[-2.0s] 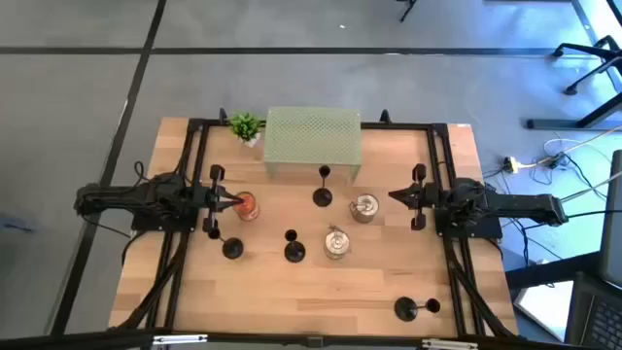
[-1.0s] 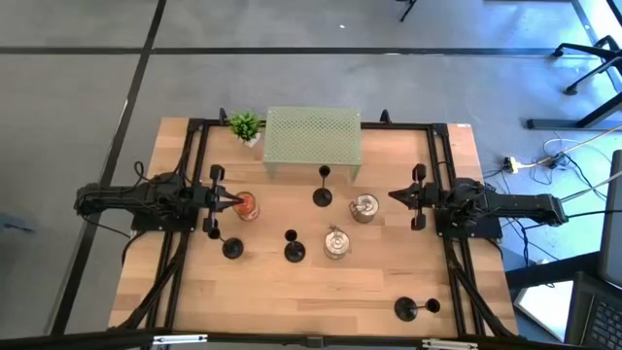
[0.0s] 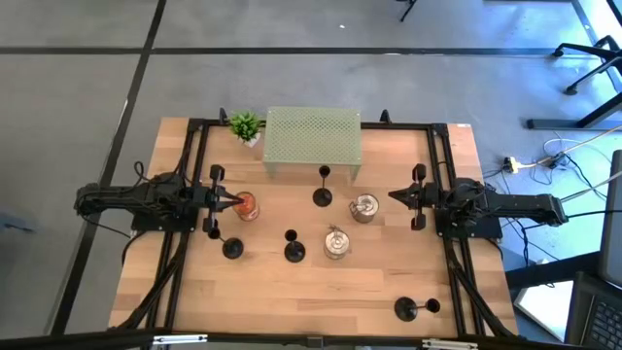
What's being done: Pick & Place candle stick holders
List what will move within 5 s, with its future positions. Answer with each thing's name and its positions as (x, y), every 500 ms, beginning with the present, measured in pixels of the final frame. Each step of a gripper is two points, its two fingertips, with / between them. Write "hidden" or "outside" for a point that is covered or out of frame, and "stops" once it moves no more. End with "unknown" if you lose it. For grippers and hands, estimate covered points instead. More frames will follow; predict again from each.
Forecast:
robot's left gripper: (244, 201)/(244, 202) (244, 201)/(244, 202) (244, 201)/(244, 202) (244, 201)/(244, 202) (244, 201)/(244, 202) (245, 197)/(245, 197) (244, 196)/(244, 196) (242, 194)/(242, 195) (239, 189)/(239, 189) (239, 182)/(239, 188) (232, 167)/(233, 174)
robot's right gripper: (389, 194)/(389, 194) (389, 194)/(389, 194) (389, 194)/(389, 194) (389, 194)/(389, 194) (389, 194)/(389, 194) (389, 194)/(389, 194) (389, 194)/(389, 194) (389, 194)/(389, 194) (389, 194)/(389, 194) (389, 195)/(389, 194) (394, 181)/(394, 181)

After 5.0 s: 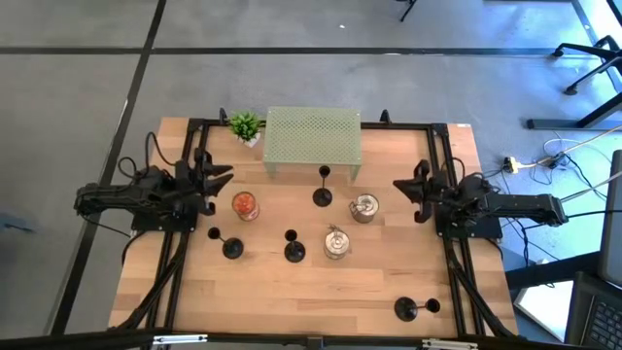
black candlestick holder: (416, 308) (416, 308) (416, 308) (416, 308) (416, 308) (416, 308) (416, 308) (416, 308) (411, 304) (383, 265) (370, 220)
robot's right gripper: (394, 181)/(394, 181) (402, 191)/(401, 187) (427, 252)/(417, 245) (424, 266)/(414, 258) (428, 273)/(417, 266) (431, 288)/(421, 281) (426, 305)/(416, 299) (423, 313)/(414, 308) (412, 308)/(410, 307) (376, 262)/(376, 260) (376, 221)/(377, 219)

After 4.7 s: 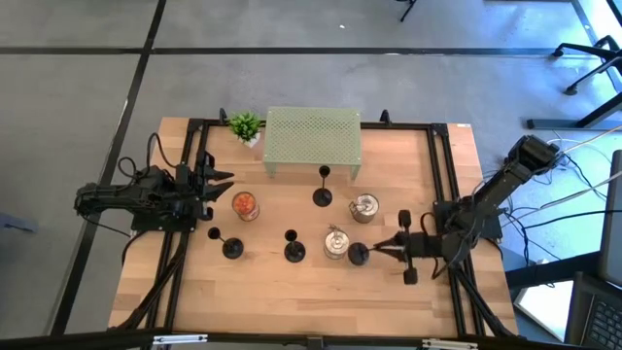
black candlestick holder: (371, 250) (370, 200) (368, 151) (366, 101) (357, 98) (352, 98) stops
robot's right gripper: (374, 247)/(374, 245) (385, 184)/(386, 182) (392, 118)/(393, 117) (364, 98)/(366, 97) (354, 95)/(356, 94) (351, 95)/(352, 94) (348, 99)/(352, 96) (347, 101)/(353, 94) (361, 117)/(367, 107) (349, 188)/(348, 177) (326, 186)/(328, 175)

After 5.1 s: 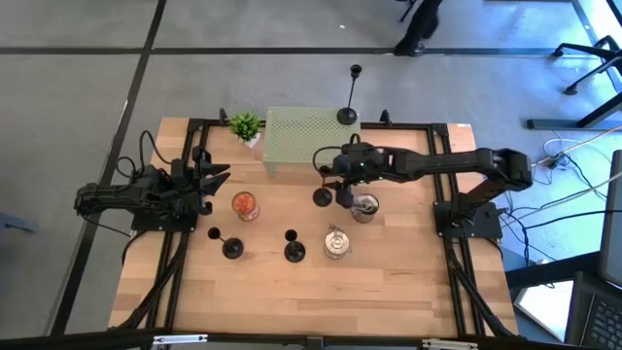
black candlestick holder: (323, 188) (323, 185) (323, 176) (327, 145) (331, 113) (329, 109) (326, 103) stops
robot's left gripper: (230, 166)/(230, 173) (230, 167)/(230, 173) (230, 167)/(230, 173) (230, 166)/(230, 173) (230, 166)/(230, 172) (230, 166)/(230, 172) (230, 166)/(230, 172) (230, 166)/(230, 172) (231, 169)/(231, 176) (239, 178)/(238, 185) (232, 179)/(232, 185)
robot's right gripper: (322, 185)/(324, 174) (321, 180)/(321, 179) (326, 165)/(326, 164) (342, 120)/(342, 120) (335, 107)/(335, 107) (331, 104)/(332, 103) (330, 106)/(333, 103) (328, 108)/(334, 102) (336, 132)/(341, 122) (369, 175)/(372, 164) (368, 190)/(370, 179)

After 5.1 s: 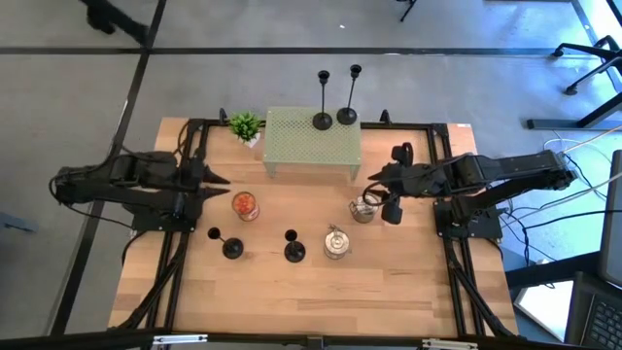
black candlestick holder: (226, 243) (226, 243) (226, 243) (226, 243) (226, 243) (231, 241) (238, 237) (244, 234) (266, 185) (289, 129) (297, 107)
robot's left gripper: (230, 184)/(230, 191) (231, 193)/(229, 200) (245, 195)/(243, 202) (209, 202)/(208, 208) (220, 227)/(218, 232) (223, 232)/(220, 238) (226, 239)/(222, 245) (236, 236)/(236, 237) (261, 187)/(261, 188) (287, 120)/(288, 121) (297, 97)/(298, 97)
robot's right gripper: (366, 190)/(368, 179) (363, 189)/(366, 179) (357, 193)/(359, 182) (356, 193)/(358, 182) (356, 193)/(358, 182) (355, 193)/(357, 182) stops

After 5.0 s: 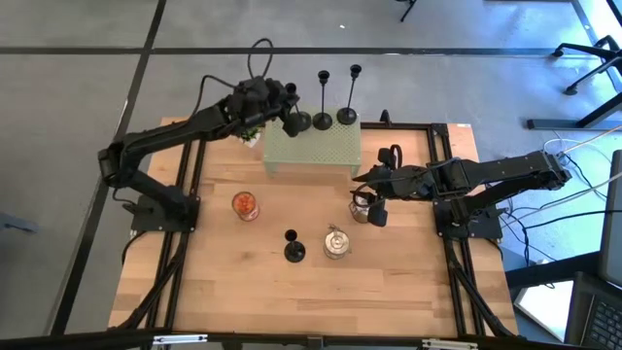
black candlestick holder: (294, 247) (294, 247) (294, 247) (294, 247) (294, 247) (294, 247) (294, 247) (295, 245) (302, 233) (292, 174) (277, 119)
robot's left gripper: (297, 97)/(298, 97) (299, 92)/(300, 93) (298, 90)/(300, 92) (299, 95)/(301, 97) (264, 146)/(265, 148) (269, 200)/(268, 205) (283, 233)/(280, 240) (298, 242)/(295, 249) (302, 236)/(301, 237) (295, 169)/(295, 170) (271, 106)/(271, 107)

